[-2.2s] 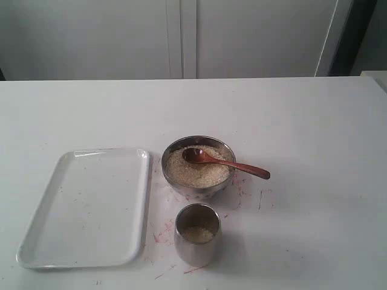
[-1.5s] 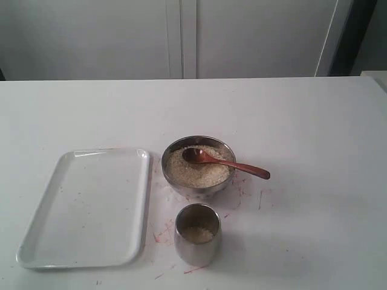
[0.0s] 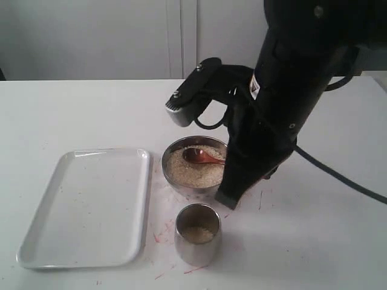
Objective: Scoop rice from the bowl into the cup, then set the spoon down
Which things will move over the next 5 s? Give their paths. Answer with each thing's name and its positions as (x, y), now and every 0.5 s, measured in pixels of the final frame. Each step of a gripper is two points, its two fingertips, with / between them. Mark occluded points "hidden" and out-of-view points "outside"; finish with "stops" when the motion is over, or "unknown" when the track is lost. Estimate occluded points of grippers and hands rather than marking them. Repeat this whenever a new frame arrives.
robot's right gripper: (243, 177)/(243, 177) (261, 150)/(261, 150) (245, 152)/(245, 152) (236, 172)/(249, 154) (233, 177)/(243, 159) (237, 181)/(245, 162) (239, 172)/(247, 153) (239, 171)/(249, 154) (239, 177)/(249, 160) (234, 181)/(245, 165) (235, 179)/(242, 169)

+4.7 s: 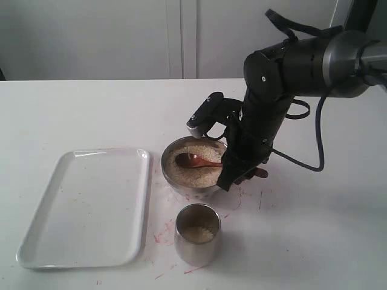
brown wooden spoon: (219, 165) (219, 166) (225, 161) (234, 151) (238, 137) (234, 128) (234, 137) (233, 145) (232, 149) (230, 152) (229, 157)
robot's right gripper: (233, 182)/(244, 166) (236, 177)/(241, 170) (243, 172)/(248, 165) (251, 164)/(257, 156) (256, 161)/(263, 153) (253, 136)/(258, 125) (264, 156)/(266, 145) (253, 149)/(254, 138) (243, 150)/(243, 140) (250, 152)/(251, 142) (249, 158)/(249, 148)

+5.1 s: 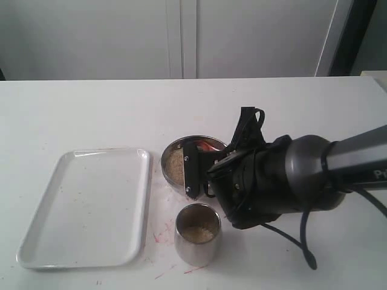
brown wooden spoon: (229, 158) (225, 160) (219, 172) (218, 169) (218, 166) (219, 165) (239, 158) (284, 175) (279, 217) (261, 226) (247, 233)
robot's right gripper: (249, 159)/(249, 149) (250, 164)/(250, 154) (239, 176)/(240, 166) (237, 186)/(241, 177) (236, 181)/(242, 173) (237, 179)/(242, 171) (259, 176)/(266, 167) (317, 201)/(325, 190) (315, 248)/(322, 236) (300, 270)/(308, 257) (279, 251)/(285, 238)

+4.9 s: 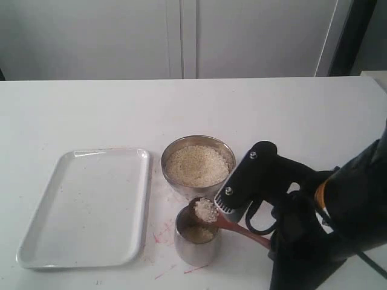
brown wooden spoon: (247, 233) (248, 230) (250, 224) (252, 221) (253, 221) (254, 221) (249, 224) (244, 221) stops
robot's right gripper: (276, 259)/(283, 246) (287, 246)/(292, 231) (281, 238)/(286, 223) (286, 233)/(290, 218) (292, 235)/(296, 219) (292, 235)/(296, 220) (288, 242)/(291, 227) (280, 238)/(283, 222) (278, 235)/(281, 220) (277, 234)/(280, 219) (278, 238)/(281, 222)

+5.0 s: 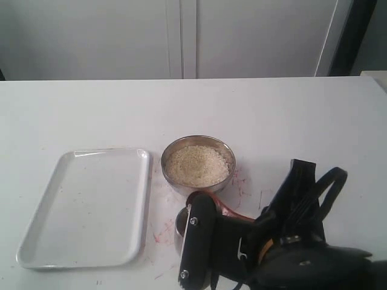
brown wooden spoon: (242, 219) (245, 224) (248, 218) (249, 214) (246, 215) (244, 214) (242, 212) (239, 211) (243, 213) (252, 221) (259, 220)
robot's right gripper: (278, 238)/(281, 222) (282, 241)/(284, 226) (279, 235)/(281, 219) (290, 231)/(292, 216) (285, 234)/(286, 219) (283, 231)/(283, 217) (280, 229)/(280, 214) (277, 222)/(277, 208) (281, 225)/(281, 211) (289, 237)/(290, 223) (306, 261)/(315, 247)

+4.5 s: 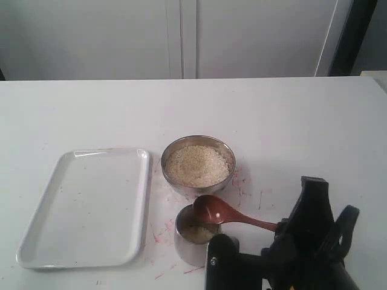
brown wooden spoon: (252, 221) (259, 220) (266, 219) (270, 207) (195, 154) (109, 134) (90, 172) (91, 186) (93, 194) stops
robot's right gripper: (289, 237)/(290, 223) (306, 261)/(315, 247) (297, 256)/(309, 246) (289, 236)/(301, 228) (211, 173)/(223, 168) (107, 157)/(120, 157) (85, 189)/(98, 187) (87, 212)/(98, 211) (89, 209)/(100, 208) (93, 210)/(104, 209) (92, 211)/(103, 210)

